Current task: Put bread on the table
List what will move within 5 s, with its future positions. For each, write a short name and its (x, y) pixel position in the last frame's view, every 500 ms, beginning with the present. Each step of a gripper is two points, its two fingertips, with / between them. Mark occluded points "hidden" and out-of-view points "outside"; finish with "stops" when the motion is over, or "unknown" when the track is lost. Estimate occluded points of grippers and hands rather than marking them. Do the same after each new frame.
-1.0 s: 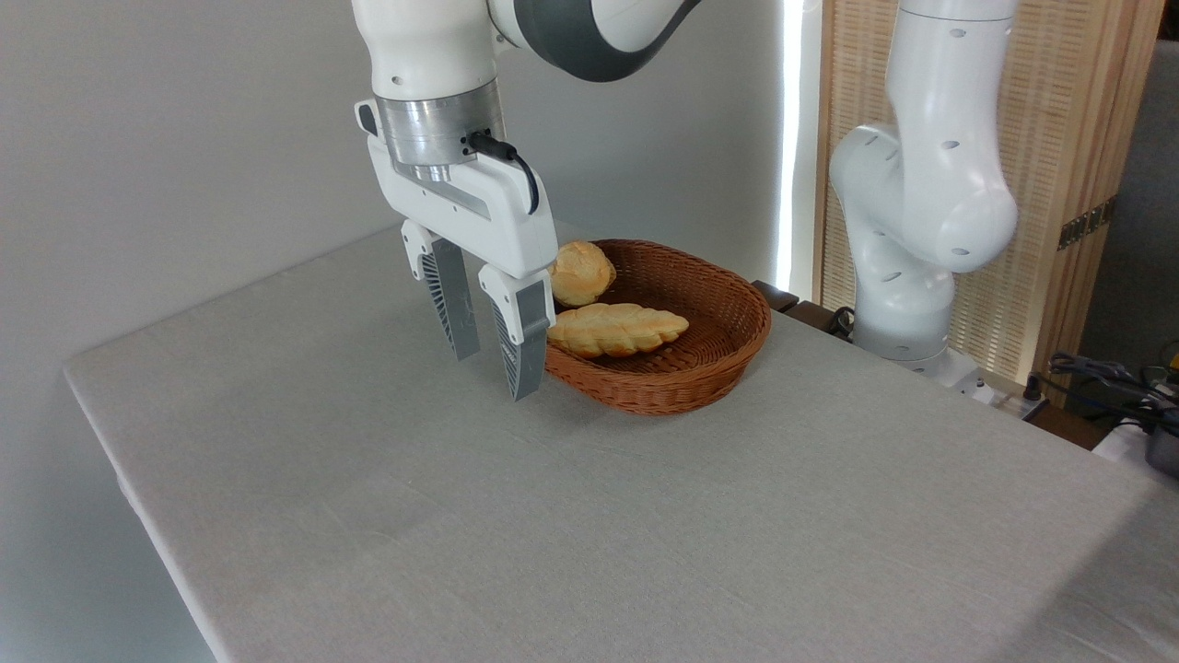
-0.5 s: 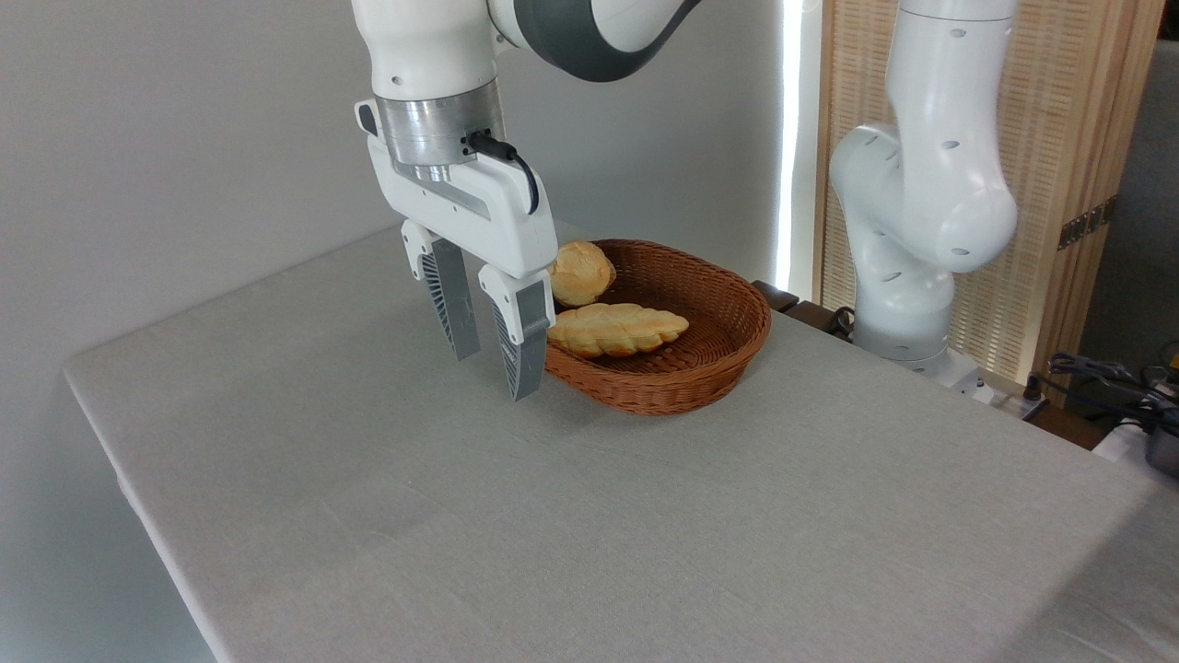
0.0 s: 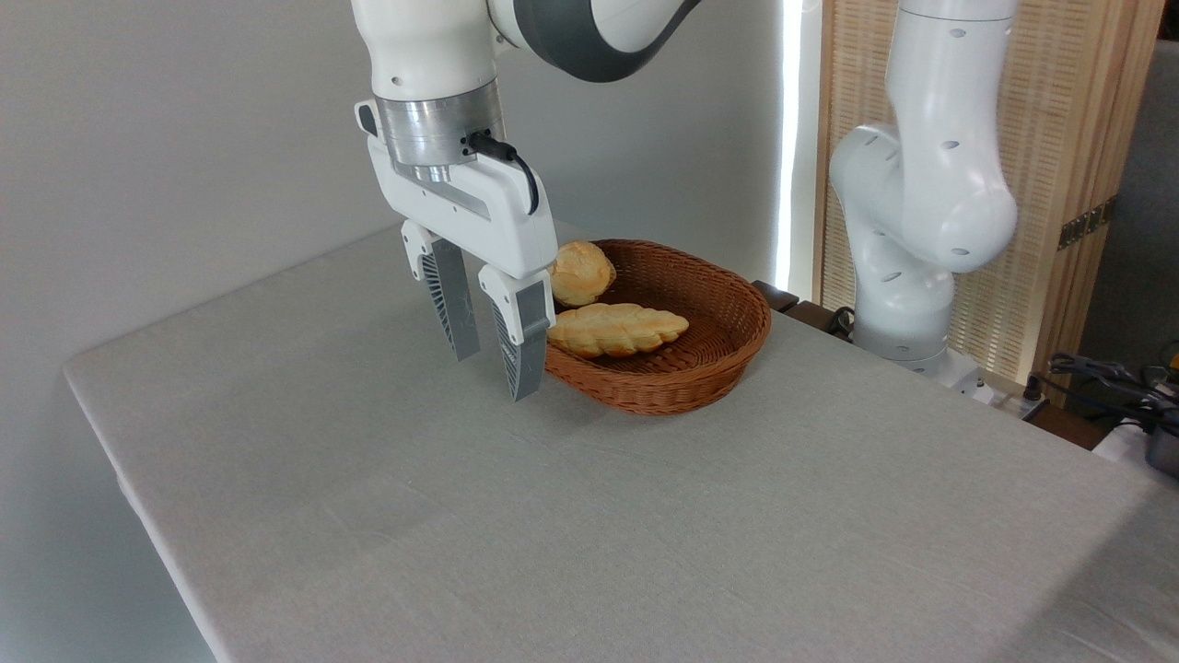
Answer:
robot gripper: (466, 357)/(523, 398) (466, 357)/(523, 398) (466, 361)/(519, 402) (455, 339)/(501, 379) (497, 266)/(522, 301) (549, 238)/(550, 273) (580, 237)/(573, 273) (594, 245)/(582, 280) (580, 258)/(571, 296) (584, 256)/(573, 287) (582, 254)/(575, 282)

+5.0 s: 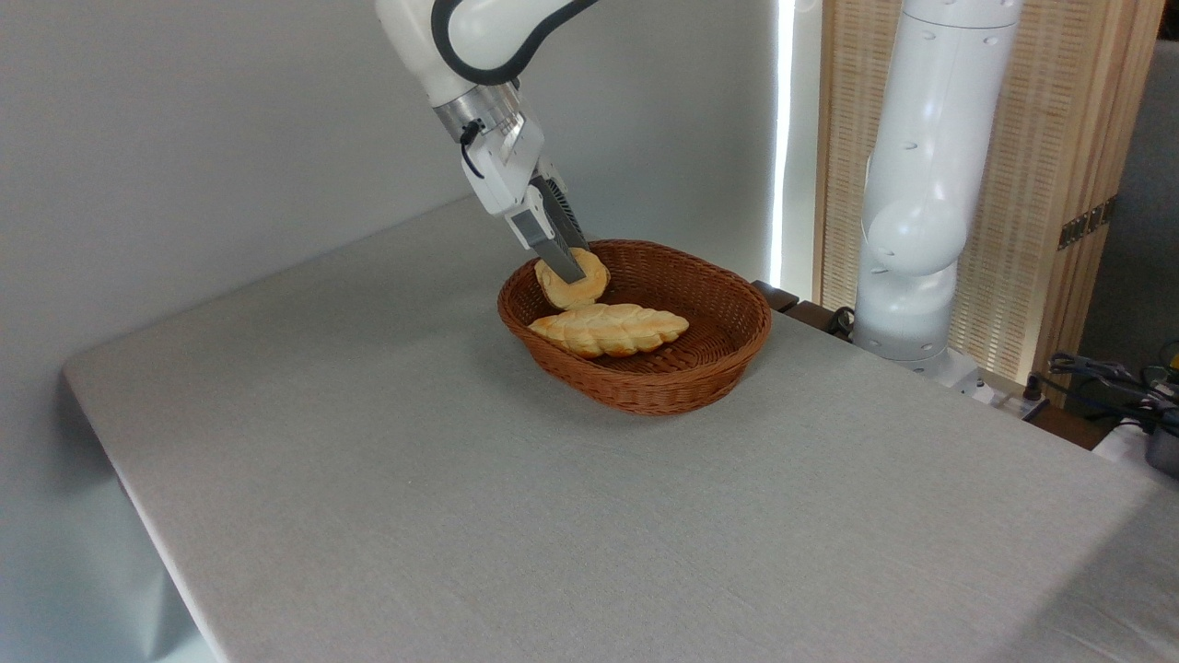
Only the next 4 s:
round bread roll: (571, 280) (567, 279) (542, 270) (496, 277) (451, 355) (433, 382) (423, 383) (413, 385) (405, 387)
robot gripper: (582, 254)/(575, 282) (576, 252)/(570, 272) (550, 241)/(548, 259) (501, 247)/(506, 264) (454, 321)/(464, 341) (431, 347)/(447, 368) (420, 358)/(453, 387) (409, 369)/(459, 405) (400, 378)/(464, 420)

